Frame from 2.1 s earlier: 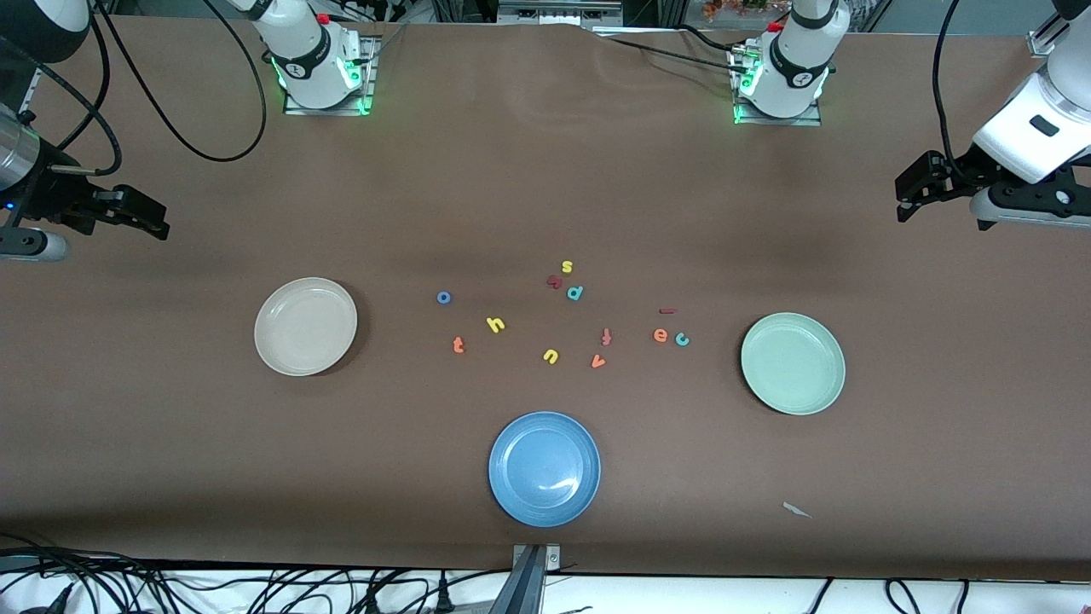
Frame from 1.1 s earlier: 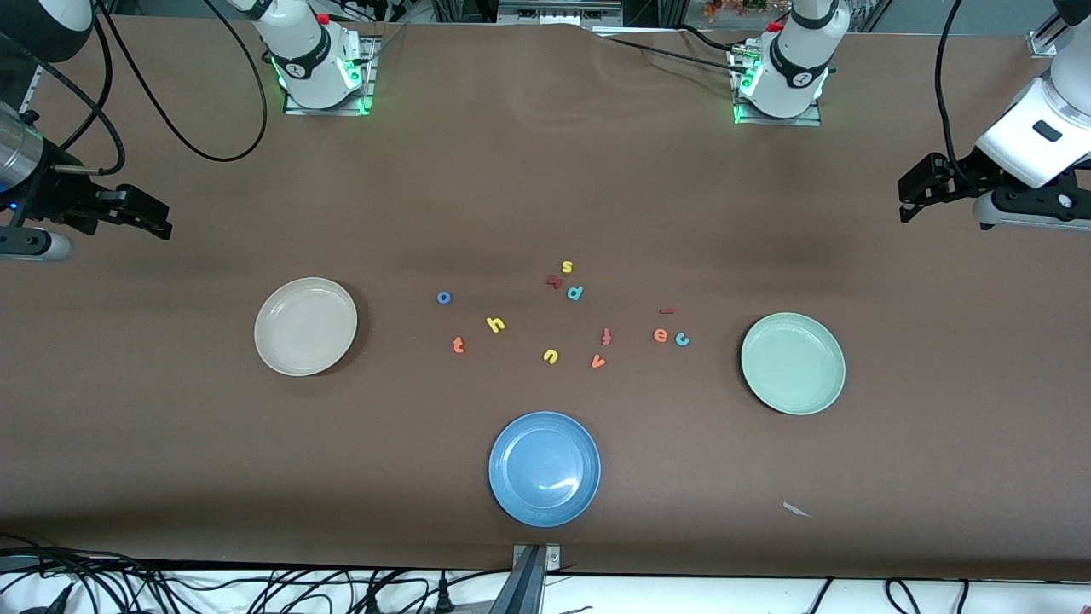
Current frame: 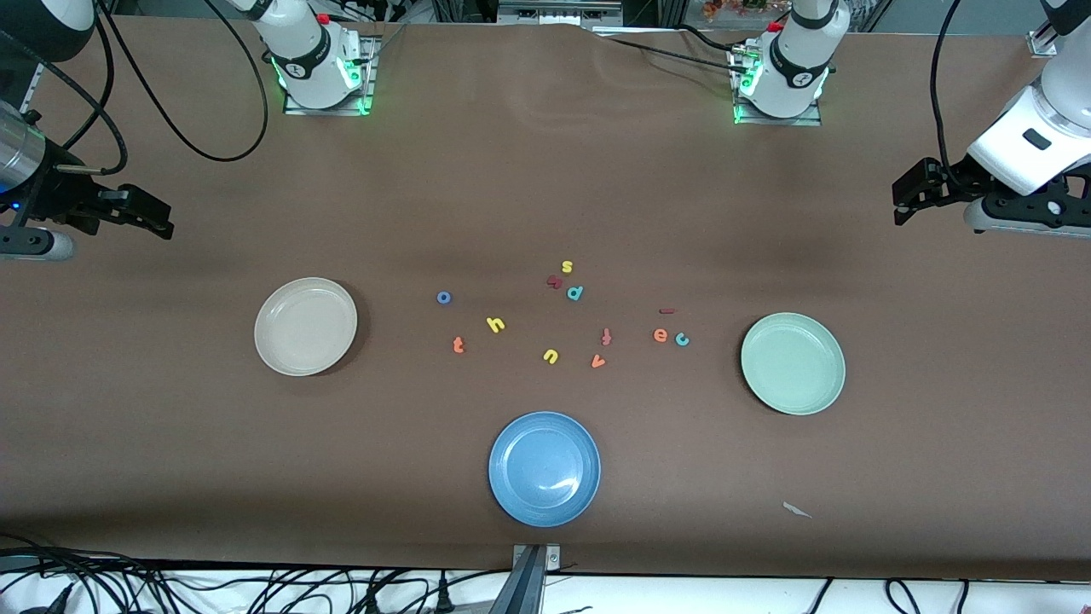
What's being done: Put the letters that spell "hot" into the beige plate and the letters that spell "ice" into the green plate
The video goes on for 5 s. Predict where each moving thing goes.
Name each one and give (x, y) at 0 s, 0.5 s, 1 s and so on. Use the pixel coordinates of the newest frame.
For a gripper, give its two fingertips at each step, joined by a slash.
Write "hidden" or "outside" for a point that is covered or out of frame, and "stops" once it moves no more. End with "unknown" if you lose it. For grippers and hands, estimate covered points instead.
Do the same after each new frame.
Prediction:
robot's left gripper: (898, 219)/(971, 226) (898, 219)/(970, 226) (898, 219)/(970, 226) (898, 220)/(970, 227) (895, 221)/(966, 229) (885, 226)/(955, 233) (881, 233)/(949, 240) (881, 234)/(950, 242) (873, 233)/(941, 242) stops

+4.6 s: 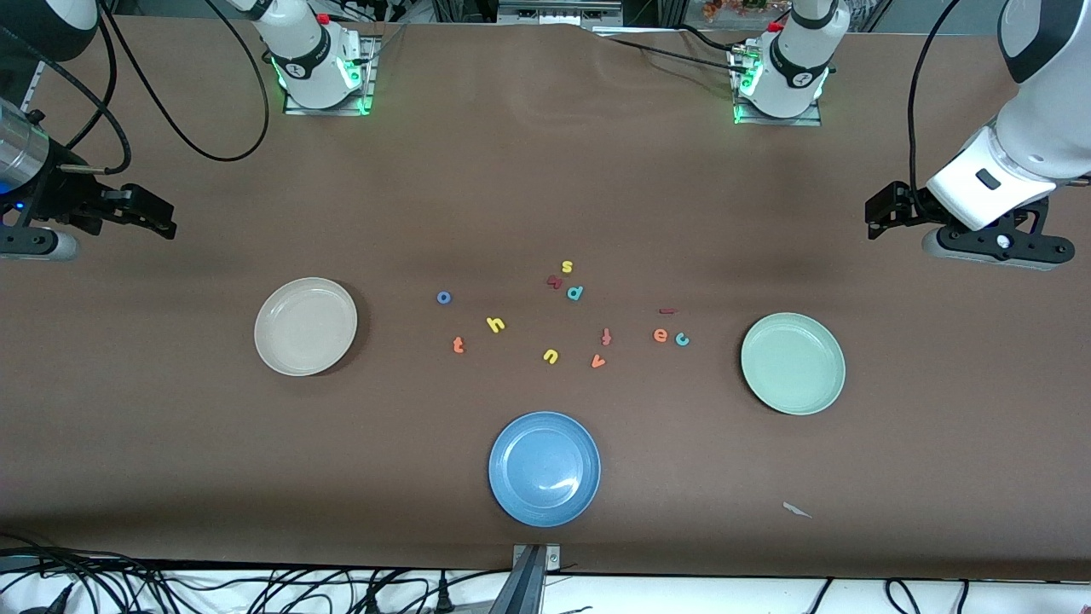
robot's left gripper: (872, 232)/(941, 242) (862, 233)/(929, 244) (731, 280)/(785, 300) (672, 319)/(720, 340) (663, 324)/(707, 345) (648, 326)/(690, 347) (650, 328)/(685, 352) (646, 326)/(672, 350) (647, 325)/(663, 343) (649, 327)/(659, 339) (654, 332)/(664, 343)
robot's right gripper: (104, 229)/(171, 233) (112, 234)/(179, 238) (147, 238)/(213, 237) (217, 246)/(278, 247) (302, 266)/(357, 268) (375, 279)/(423, 288) (414, 287)/(458, 296) (419, 292)/(460, 301) (422, 292)/(458, 300) (430, 291)/(459, 297) (435, 292)/(458, 297)

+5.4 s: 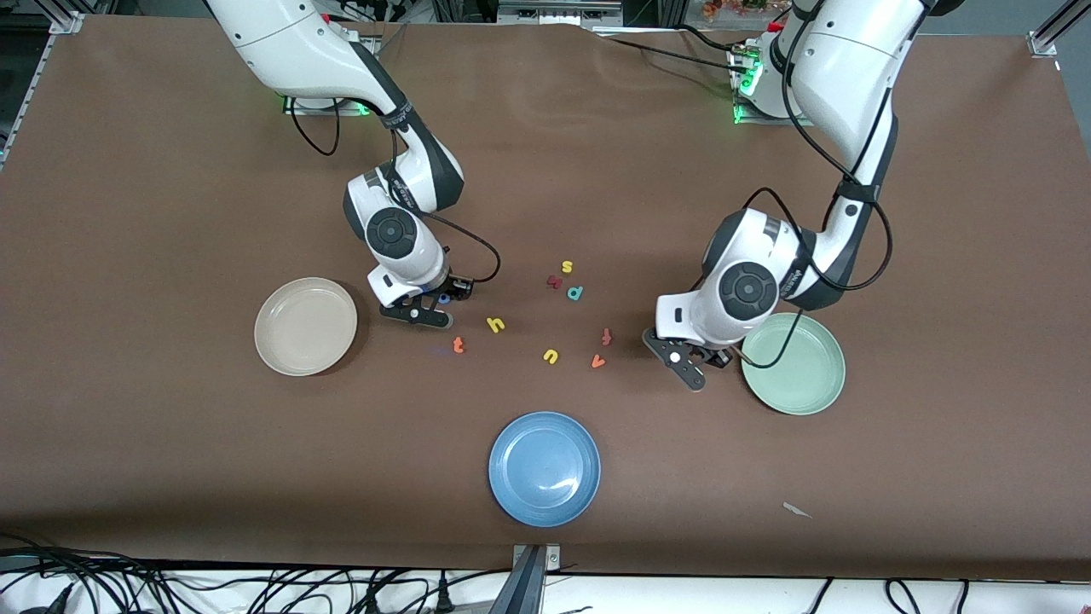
blue letter o: (443, 297) (443, 297) (443, 297) (443, 297) (440, 302) hidden hidden hidden hidden hidden (310, 334)
robot's left gripper: (681, 338)/(691, 349) (741, 356)/(752, 367) (768, 354)/(779, 364) (771, 357)/(782, 366) (769, 356)/(795, 376) (754, 361)/(791, 392) (713, 356)/(755, 382) (673, 343)/(717, 360) (666, 331)/(705, 346) (668, 333)/(696, 344) (675, 338)/(688, 343)
robot's right gripper: (435, 292)/(457, 297) (434, 294)/(454, 298) (436, 296)/(451, 298) (438, 296)/(450, 298) (439, 300)/(452, 302) (379, 311)/(393, 311) (317, 314)/(331, 312) (298, 328)/(329, 326) (327, 329)/(372, 328) (391, 332)/(436, 338) (426, 338)/(469, 346)

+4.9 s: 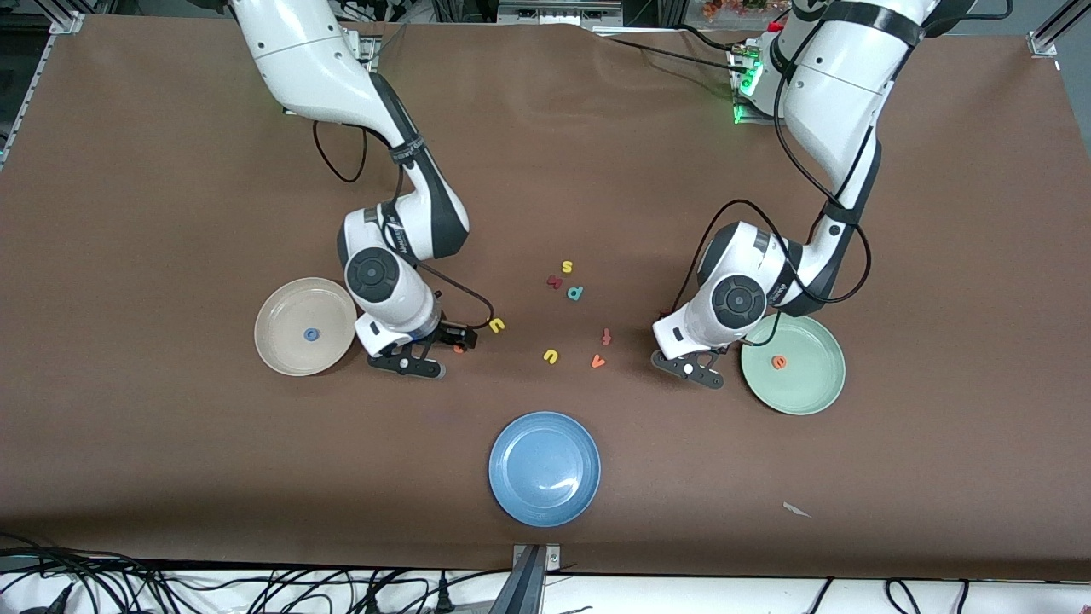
orange letter t: (459, 345) (459, 345) (459, 345) (458, 345) (438, 351) (357, 339) (327, 317) stops
robot's left gripper: (675, 338)/(688, 343) (682, 343)/(695, 348) (741, 351)/(755, 356) (761, 345)/(774, 350) (756, 341)/(775, 348) (750, 323)/(797, 341) (680, 291)/(719, 319) (667, 298)/(691, 333) (661, 302)/(677, 331) (663, 310)/(669, 321) (671, 315)/(673, 319)
robot's right gripper: (420, 338)/(463, 346) (436, 338)/(475, 345) (446, 343)/(464, 346) (453, 346)/(462, 348) (434, 351)/(443, 352) (350, 335)/(359, 334) (315, 315)/(332, 313) (333, 315)/(379, 308) (404, 314)/(449, 300) (454, 325)/(497, 311) (481, 329)/(522, 313)

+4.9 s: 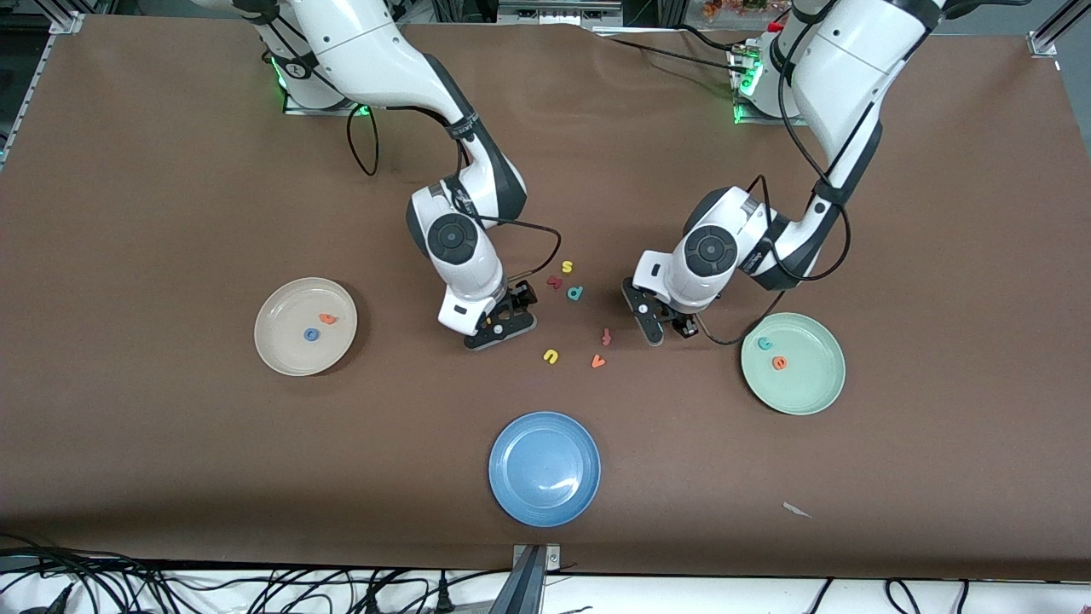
robot's left gripper: (666, 313)/(668, 318) (713, 330)/(716, 334) (784, 343)/(788, 347) (785, 347)/(788, 351) (791, 344)/(810, 366) (789, 343)/(826, 377) (796, 338)/(841, 369) (793, 307)/(849, 334) (865, 289)/(934, 308) (888, 238)/(960, 252) (885, 230)/(956, 241)
robot's right gripper: (481, 327)/(522, 311) (476, 334)/(516, 318) (479, 334)/(509, 322) (481, 334)/(504, 325) (485, 333)/(501, 327) (487, 332)/(499, 328) (478, 336)/(490, 332) (411, 339)/(423, 335) (332, 333)/(346, 329) (286, 324)/(304, 321) (278, 327)/(326, 323)

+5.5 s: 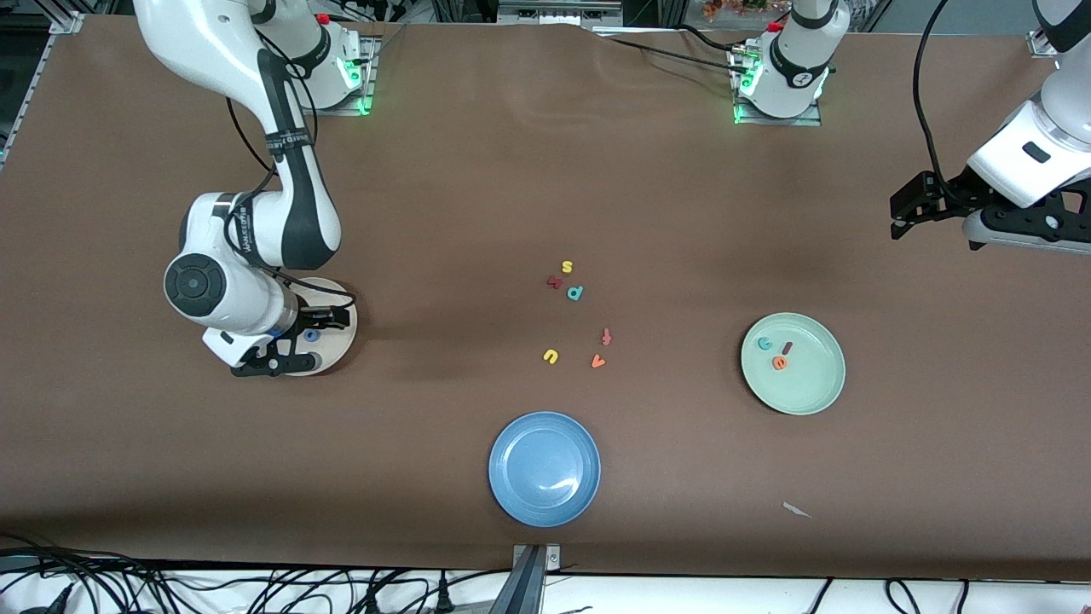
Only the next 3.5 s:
robot's right gripper: (290, 329)/(339, 325) (305, 318)/(354, 315) (253, 308)/(302, 309) (167, 252)/(226, 252) (117, 212)/(182, 213) (95, 205)/(162, 206) (104, 212)/(171, 213) (105, 211)/(172, 211)

